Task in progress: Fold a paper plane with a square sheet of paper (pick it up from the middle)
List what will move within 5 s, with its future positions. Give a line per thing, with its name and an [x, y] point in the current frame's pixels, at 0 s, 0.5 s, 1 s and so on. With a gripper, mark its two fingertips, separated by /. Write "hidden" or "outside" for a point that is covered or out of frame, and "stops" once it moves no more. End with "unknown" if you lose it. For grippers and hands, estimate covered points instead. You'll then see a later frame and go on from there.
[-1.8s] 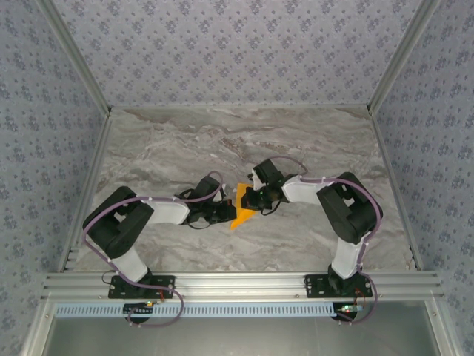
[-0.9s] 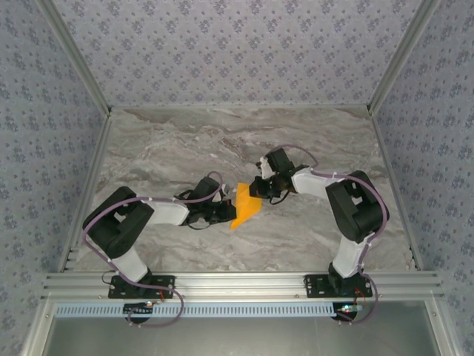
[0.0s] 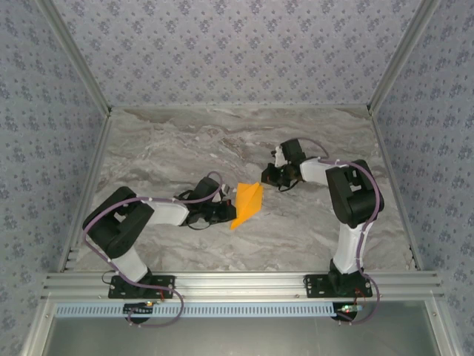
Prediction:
robot's right gripper: [261, 181]/[261, 181] [246, 192]/[247, 192] [251, 191]/[251, 192] [247, 191]/[248, 191] [243, 201]/[243, 201] [242, 201]/[243, 201] [242, 201]/[242, 201] [242, 202]/[243, 202] [242, 206]/[243, 206] stops

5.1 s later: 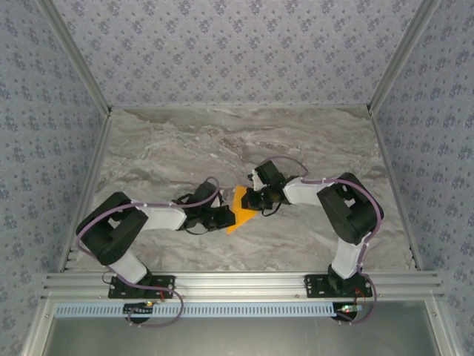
robot's left gripper: [234, 223]/[235, 223] [229, 228]/[229, 228] [224, 236]/[224, 236] [233, 222]/[234, 222] [241, 214]/[241, 214] [238, 218]/[238, 218] [233, 226]/[233, 226] [226, 233]/[227, 233] [225, 220]/[225, 220] [230, 224]/[231, 224] [230, 225]/[230, 225]

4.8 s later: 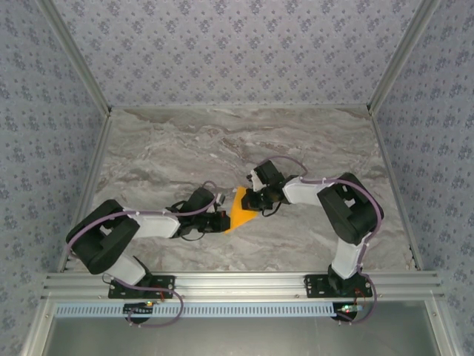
orange folded paper: [243, 206] [245, 205] [255, 194] [253, 196] [247, 204] [245, 208] [243, 209] [241, 209] [241, 208] [240, 208] [238, 201]
robot's left gripper: [230, 225]/[230, 225] [230, 225]/[230, 225] [230, 224]/[230, 224] [234, 216]/[235, 216] [237, 215]/[237, 215] [236, 217]/[236, 217] [232, 217]/[238, 216] [215, 200]/[231, 196] [214, 205]/[230, 201] [209, 208]/[226, 203] [201, 204]/[219, 195]
robot's right gripper: [242, 207]/[243, 208] [235, 213]/[236, 213] [258, 189]/[258, 189] [258, 187]/[259, 187] [244, 206]/[244, 206] [252, 197]/[252, 197] [260, 186]/[265, 188] [248, 197]/[257, 203] [240, 198]/[246, 202] [232, 201]/[237, 204] [235, 192]/[236, 193]

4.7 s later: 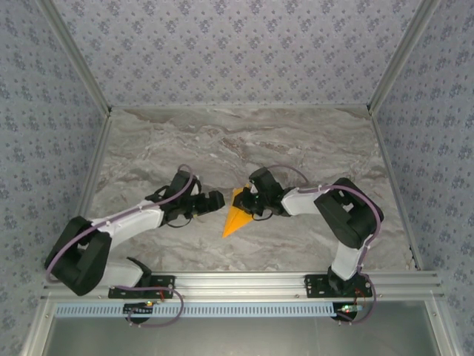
orange folded paper: [240, 208] [237, 195] [233, 182] [231, 179] [222, 182] [198, 183] [206, 191] [214, 199] [217, 204] [220, 207] [226, 207]
robot's left gripper: [203, 209]/[222, 202] [210, 202]/[224, 192] [224, 197]/[231, 183] [226, 190]/[229, 183] [219, 190]/[219, 190] [193, 193]/[194, 193] [209, 202]/[219, 204] [200, 193]/[220, 189] [164, 202]/[186, 191] [167, 205]/[188, 193] [176, 210]/[195, 197]
robot's right gripper: [233, 205]/[235, 206] [238, 176]/[239, 177] [232, 167]/[232, 168] [227, 172]/[228, 174] [232, 177]/[236, 183] [255, 177]/[269, 184] [266, 183]/[281, 190] [250, 193]/[264, 196] [203, 206]/[210, 206] [220, 222]/[227, 217] [229, 212]/[237, 210]

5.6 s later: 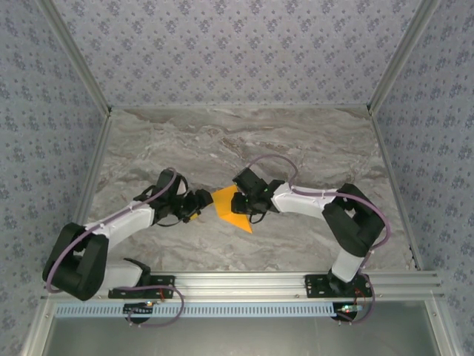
robot's left gripper: [200, 212]/[212, 202] [210, 219]/[220, 211] [215, 219]/[222, 213] [221, 212]/[224, 209] [224, 209]/[224, 209] [227, 202]/[227, 202] [226, 202]/[227, 202] [226, 202]/[226, 201] [207, 192]/[214, 184] [212, 211]/[219, 205] [221, 208]/[226, 204]
robot's right gripper: [235, 207]/[241, 208] [239, 210]/[245, 210] [238, 208]/[243, 209] [238, 208]/[243, 209] [236, 204]/[250, 202] [236, 219]/[249, 207] [234, 215]/[242, 206] [236, 211]/[239, 208] [239, 209]/[240, 208] [236, 210]/[237, 210] [235, 209]/[235, 209]

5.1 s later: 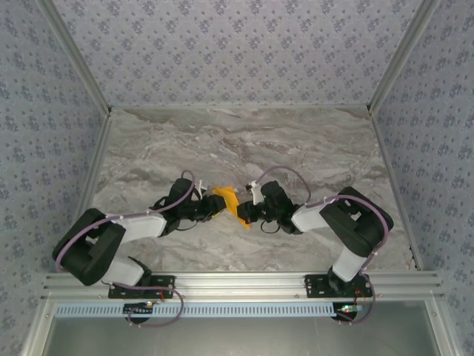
robot's left gripper: [223, 209]/[228, 205] [228, 208]/[232, 205] [231, 207]/[233, 205] [231, 208]/[233, 207] [231, 208]/[233, 207] [231, 209]/[233, 207] [231, 205]/[233, 203] [234, 211]/[236, 210] stops
robot's right gripper: [235, 210]/[236, 210] [236, 212]/[236, 212] [235, 213]/[236, 213] [235, 214]/[236, 214] [238, 215]/[242, 215] stops

